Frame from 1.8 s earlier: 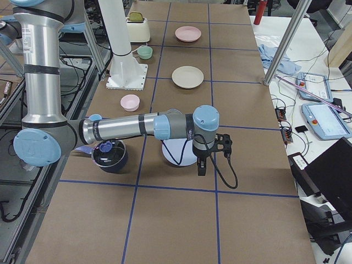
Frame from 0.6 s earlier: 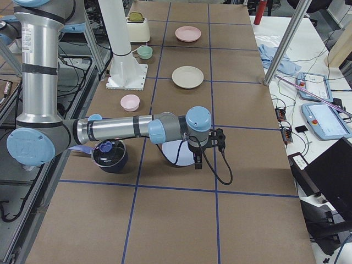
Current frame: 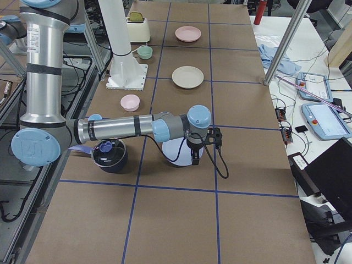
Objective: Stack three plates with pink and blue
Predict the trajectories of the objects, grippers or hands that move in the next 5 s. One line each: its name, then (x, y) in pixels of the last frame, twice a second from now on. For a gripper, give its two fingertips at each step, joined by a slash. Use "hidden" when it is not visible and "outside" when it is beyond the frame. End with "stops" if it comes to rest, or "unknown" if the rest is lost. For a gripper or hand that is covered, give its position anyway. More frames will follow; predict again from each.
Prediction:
pink plate: (188, 34) (188, 34) (188, 34) (188, 34) (188, 34) (191, 34) (194, 36) (196, 40) (193, 51) (190, 62) (187, 71)
robot's left gripper: outside/(200, 1) (197, 11)/(195, 15) (192, 21)/(190, 25) (188, 26)/(186, 29) (188, 29)/(186, 31) (189, 31)/(189, 31) (191, 30)/(190, 31) (198, 31)/(198, 31) (189, 47)/(189, 47) (189, 58)/(189, 58) (186, 62)/(186, 63)

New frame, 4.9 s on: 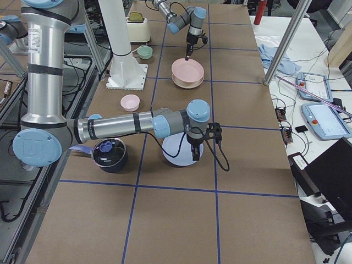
light blue plate: (183, 149) (183, 149) (183, 149) (183, 149) (183, 149) (183, 149) (183, 147) (184, 144) (185, 142) (192, 117) (200, 89)
robot's left gripper: (187, 62)/(187, 62) (186, 64)/(186, 64) (186, 65)/(186, 65) (186, 64)/(186, 65) (191, 53)/(192, 54) (196, 44)/(196, 45) (196, 43)/(196, 44) (196, 43)/(196, 44) (196, 43)/(196, 44) (196, 43)/(196, 44) (195, 37)/(195, 38)
robot's right gripper: (193, 141)/(195, 158) (193, 141)/(195, 158) (193, 141)/(195, 158) (193, 141)/(195, 158) (191, 141)/(191, 157) (191, 149)/(191, 165) (189, 153)/(189, 168) (187, 157)/(186, 166) (185, 160)/(185, 161) (196, 136)/(196, 137) (203, 101)/(203, 102)

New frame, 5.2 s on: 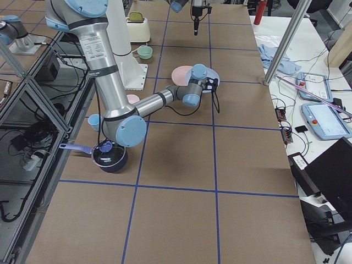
light blue plate: (203, 80) (198, 77) (193, 75) (188, 72) (188, 74) stops
robot's left gripper: (196, 36)/(195, 37) (197, 35)/(196, 36) (197, 35)/(197, 36) (197, 35)/(197, 36) (197, 35)/(197, 36) (197, 35)/(197, 36) (198, 34)/(197, 36) (202, 26)/(201, 27) (209, 11)/(207, 13) (211, 1)/(209, 2) outside/(209, 1)
robot's right gripper: (200, 93)/(200, 94) (189, 81)/(189, 82) (184, 81)/(183, 82) (184, 81)/(184, 82) (184, 82)/(184, 83) (184, 82)/(183, 84) (188, 76)/(185, 86) (197, 87)/(193, 99) (200, 119)/(199, 133) (197, 146)/(199, 162) (195, 159)/(197, 177)

